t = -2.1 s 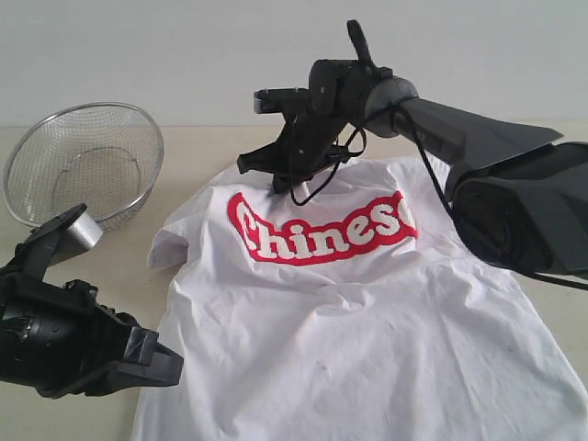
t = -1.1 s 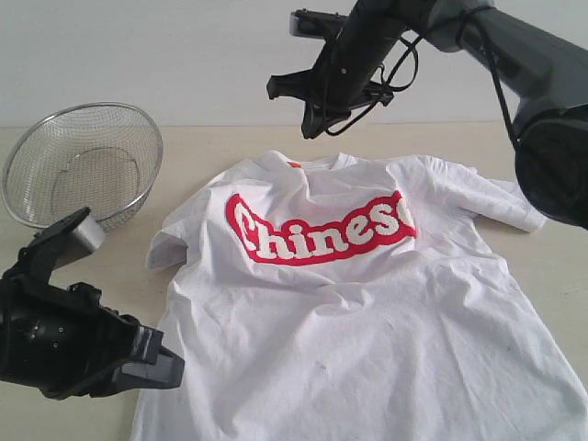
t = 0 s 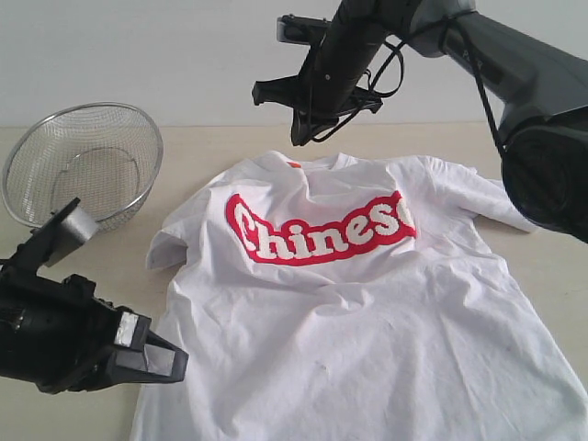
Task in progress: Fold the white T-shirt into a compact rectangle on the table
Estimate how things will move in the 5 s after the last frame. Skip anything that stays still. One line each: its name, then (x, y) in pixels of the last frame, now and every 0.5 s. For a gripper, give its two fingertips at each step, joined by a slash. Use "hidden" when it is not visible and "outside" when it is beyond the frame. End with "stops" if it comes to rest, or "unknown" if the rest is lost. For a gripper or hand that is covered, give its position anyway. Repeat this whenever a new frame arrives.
robot's left gripper: (175, 372)/(189, 371) (189, 365)/(202, 363) (205, 276)/(218, 272) (217, 211)/(230, 208) (224, 162)/(234, 157) (226, 180)/(236, 175) (225, 182)/(234, 177) (224, 182)/(234, 178) (223, 184)/(233, 180) (221, 182)/(231, 178) (219, 219)/(229, 215)
robot's right gripper: (294, 140)/(294, 140) (329, 105)/(329, 105) (338, 117)/(338, 117) (402, 137)/(402, 137) (450, 155)/(450, 155) (513, 174)/(513, 174) (510, 198)/(510, 198) (510, 178)/(510, 178) (526, 162)/(526, 162) (474, 126)/(474, 126) (338, 105)/(338, 105)

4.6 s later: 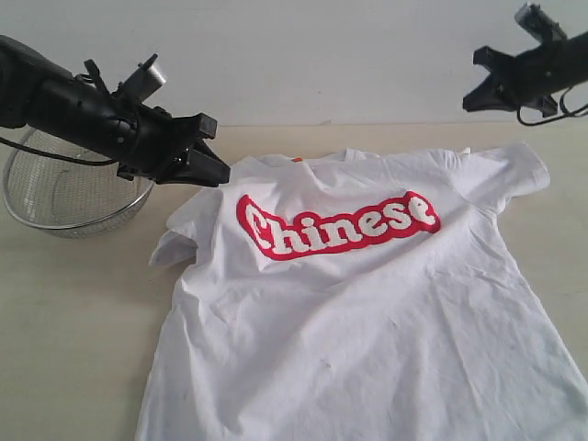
robot's left gripper: (221, 183)/(231, 179) (221, 212)/(231, 208) (206, 158)/(217, 155) (169, 158)/(181, 157) (188, 180)/(200, 182) (199, 208)/(210, 211) (188, 190)/(199, 195) (188, 168)/(198, 173) (220, 127)/(232, 129) (241, 129)/(253, 129) (242, 129)/(253, 129)
robot's right gripper: (463, 102)/(463, 102) (314, 120)/(314, 120) (294, 146)/(294, 146) (309, 160)/(309, 160) (309, 160)/(309, 160) (310, 161)/(310, 161) (310, 161)/(310, 161) (310, 161)/(310, 161) (408, 138)/(408, 138) (350, 123)/(351, 124) (329, 156)/(361, 158)

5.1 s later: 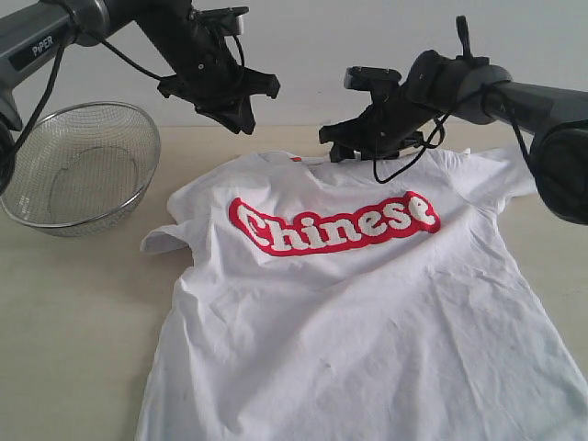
robot's right gripper: (331, 158)/(361, 159) (342, 156)/(354, 157) (349, 143)/(350, 143) (333, 140)/(363, 144) (341, 152)/(364, 152) (340, 159)/(360, 157) (349, 145)/(349, 145) (374, 119)/(374, 119) (362, 108)/(388, 115) (280, 129)/(285, 128) (263, 138)/(289, 136)

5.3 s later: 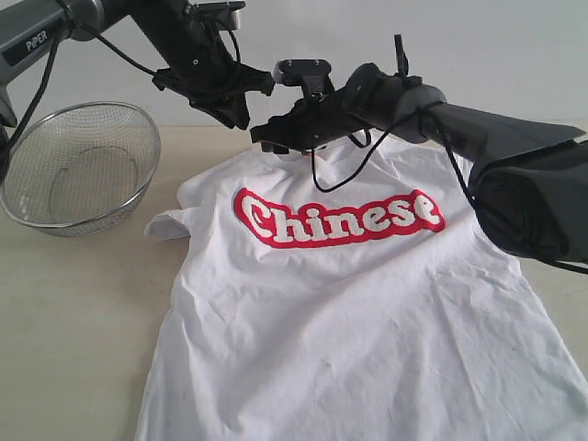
robot's left gripper: (236, 124)/(248, 125) (236, 124)/(247, 125) (235, 124)/(247, 125) (235, 124)/(247, 125) (234, 123)/(245, 124) (204, 118)/(216, 119) (199, 173)/(212, 172) (179, 277)/(192, 274) (159, 359)/(173, 359) outside outside
robot's right gripper: (262, 144)/(288, 142) (268, 158)/(269, 158) (273, 166)/(273, 166) (296, 154)/(296, 154) (302, 137)/(302, 137) (349, 125)/(349, 125) (407, 183)/(407, 183) (513, 350)/(513, 350) (562, 432)/(563, 432) outside outside

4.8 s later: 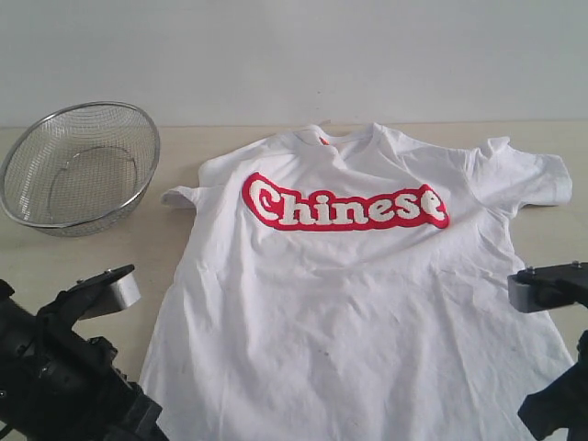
robot's left gripper: outside outside outside outside outside outside outside (163, 423)/(177, 426) (110, 302)/(126, 300) (81, 305)/(98, 303) (88, 315)/(104, 312)
robot's right gripper: outside outside outside outside outside outside outside (520, 330)/(520, 330) (231, 169)/(231, 169) (222, 190)/(222, 190) (235, 242)/(235, 242)

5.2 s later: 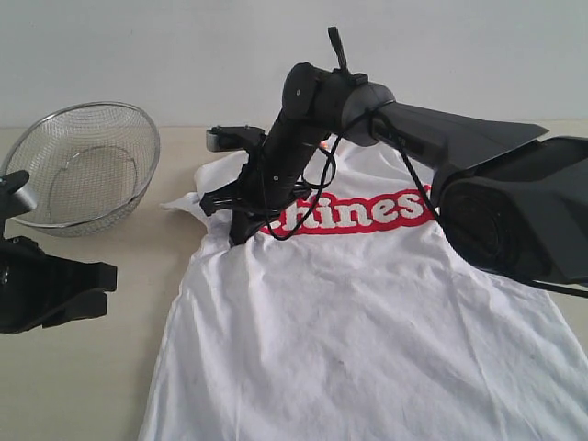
robot's left gripper: (90, 308)/(106, 305) (104, 263)/(119, 261) (195, 139)/(206, 137) (197, 172)/(210, 174) (183, 194)/(217, 194) (213, 220)/(248, 208) (208, 241)/(236, 210) (172, 220)/(185, 204) (173, 235)/(198, 205) (178, 238)/(201, 209) (189, 203)/(206, 180)
robot's right gripper: (235, 243)/(235, 243) (231, 238)/(231, 238) (266, 173)/(266, 173) (263, 174)/(263, 174) (264, 182)/(264, 182) (265, 186)/(265, 186) (265, 186)/(265, 186) (262, 185)/(262, 185) (262, 185)/(262, 185) (259, 185)/(260, 185) (254, 183)/(254, 183)

